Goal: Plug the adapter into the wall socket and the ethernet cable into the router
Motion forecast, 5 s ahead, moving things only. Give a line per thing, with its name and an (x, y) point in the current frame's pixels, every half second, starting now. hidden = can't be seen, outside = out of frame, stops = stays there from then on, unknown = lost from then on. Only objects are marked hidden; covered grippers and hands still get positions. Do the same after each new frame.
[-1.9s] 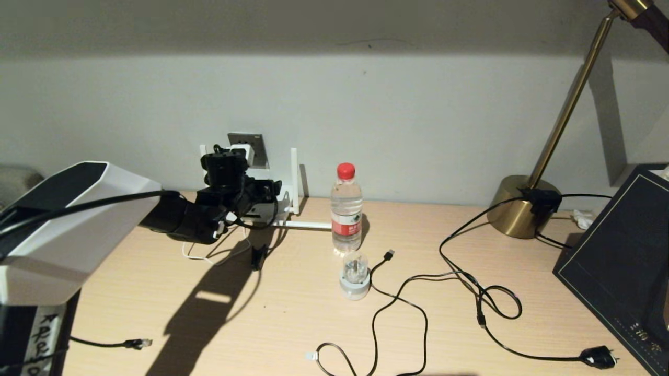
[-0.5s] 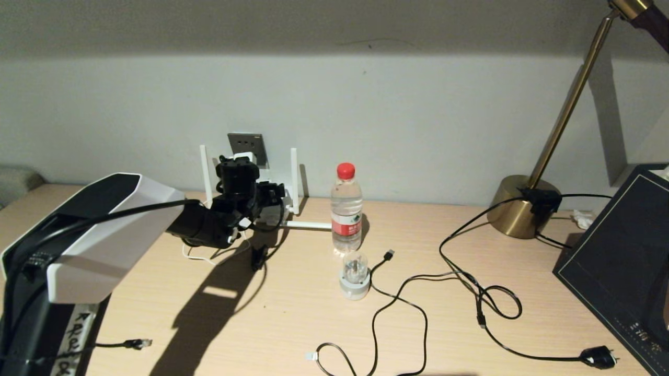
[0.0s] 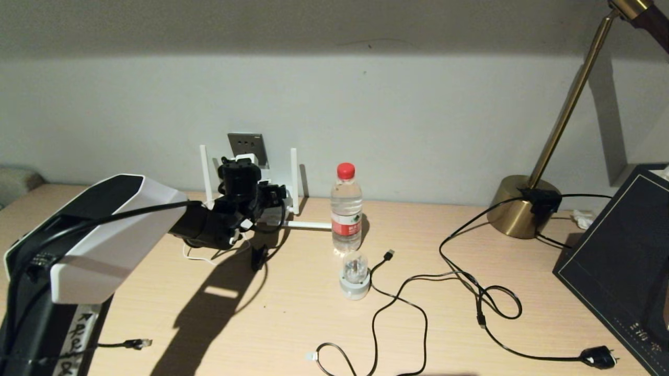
white power adapter: (246, 167) (247, 168) (245, 167) (243, 166) (234, 164) (216, 165) (215, 159) (221, 152) (233, 156) stops
robot's left gripper: (265, 192) (265, 194) (265, 193) (265, 192) (259, 193) (251, 185) (215, 163) (216, 158) (227, 165) stops

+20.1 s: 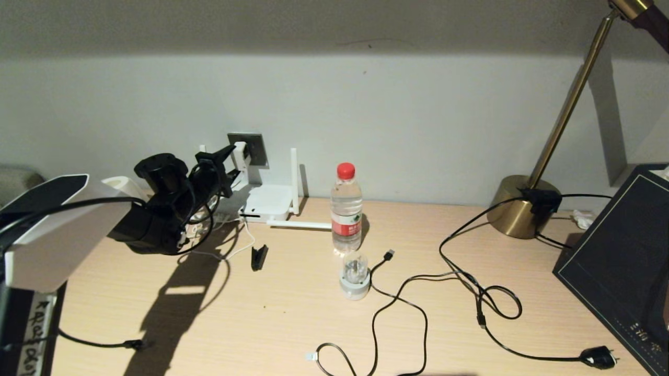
white power adapter: (240, 156) (241, 154) (241, 154) (241, 154) (241, 154) (242, 154) (266, 186) (272, 191) stops
robot's left gripper: (234, 165) (235, 162) (235, 162) (235, 162) (236, 164) (236, 163) (235, 162) (238, 168) (264, 189) (268, 194) (268, 195)

